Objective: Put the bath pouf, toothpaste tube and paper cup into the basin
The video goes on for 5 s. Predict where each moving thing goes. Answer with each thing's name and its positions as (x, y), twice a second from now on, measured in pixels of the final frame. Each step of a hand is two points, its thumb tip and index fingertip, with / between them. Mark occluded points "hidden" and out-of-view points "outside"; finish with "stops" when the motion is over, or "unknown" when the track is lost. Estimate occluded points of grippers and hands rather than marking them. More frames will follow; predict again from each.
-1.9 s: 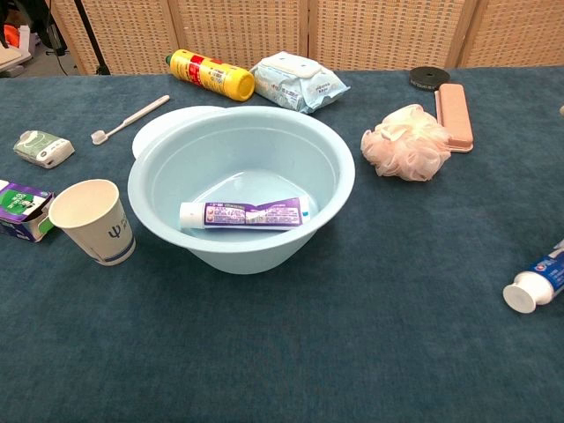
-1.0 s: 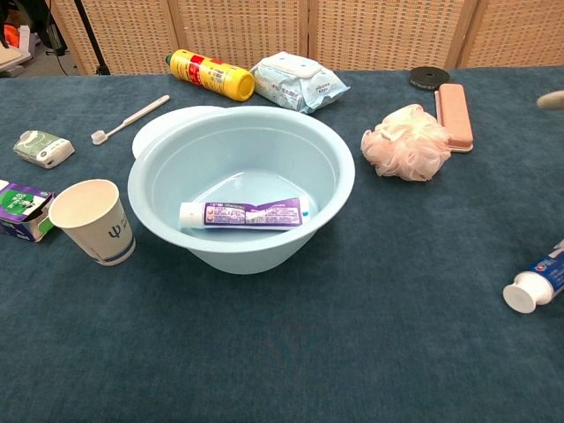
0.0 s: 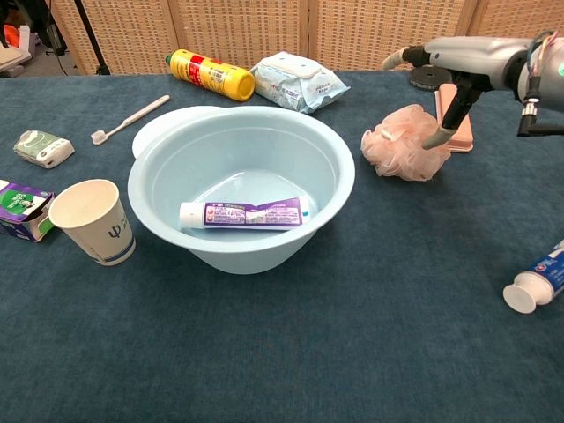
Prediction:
pink bath pouf: (406, 144) (407, 145) (417, 146) (425, 109) (372, 63) (302, 69) (263, 128) (255, 158) stops
right robot hand: (425, 145)/(384, 66) (409, 167)/(379, 112) (401, 175)/(385, 136) (397, 133)/(390, 88) (339, 89)/(332, 26) (279, 103)/(256, 31) (314, 118)/(275, 48) (409, 144)/(363, 72) (495, 203)/(443, 127) (536, 249)/(483, 176) (559, 266)/(504, 192)

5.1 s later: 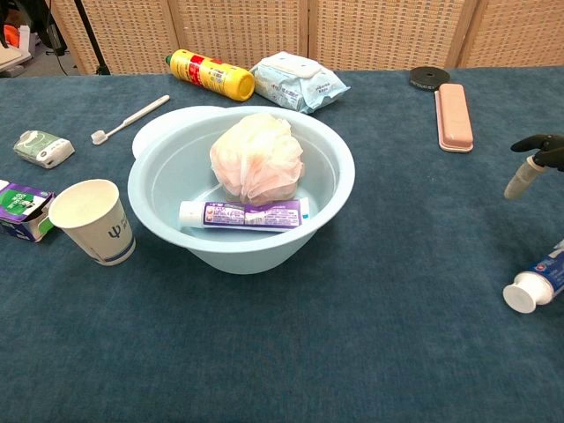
blue toothpaste tube: (547, 273) (547, 273) (547, 273) (547, 273) (546, 273) (542, 272) (543, 274) (547, 263) (536, 224) (501, 164) (445, 112)
right robot hand: (562, 269)/(509, 195) (562, 278)/(543, 197) (562, 260)/(545, 174) (562, 282)/(557, 198) (561, 301)/(545, 221) (548, 310)/(512, 234) (543, 313)/(518, 257) (542, 296)/(530, 252) (526, 250)/(526, 209) (492, 188)/(494, 141) (436, 139)/(433, 85)

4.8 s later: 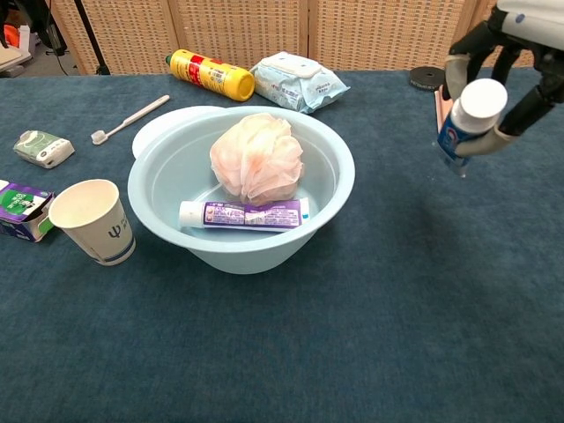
blue toothpaste tube: (468, 124) (410, 94) (348, 94) (298, 153) (301, 179) (316, 174) stops
left robot hand: outside outside outside outside outside outside outside outside (0, 189)/(23, 100) (27, 239)/(89, 153) (56, 250)/(108, 175)
right robot hand: (458, 151)/(457, 99) (402, 122)/(397, 65) (343, 125)/(331, 62) (327, 144)/(287, 55) (398, 153)/(346, 53) (504, 176)/(454, 78) outside outside outside outside outside

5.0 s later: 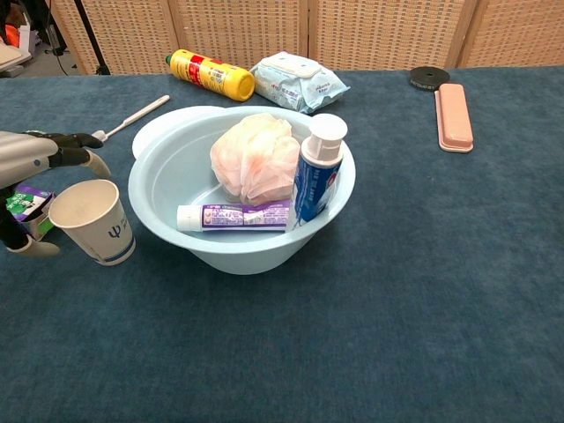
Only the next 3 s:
white paper cup: (94, 221) (100, 218) (52, 127) (140, 149) (193, 167) (193, 174) (193, 174)
left robot hand: (56, 250)/(108, 175) (86, 237)/(117, 185) (33, 148)/(67, 89) (118, 134)/(155, 52) (139, 127)/(179, 27) (93, 129)/(136, 23) outside

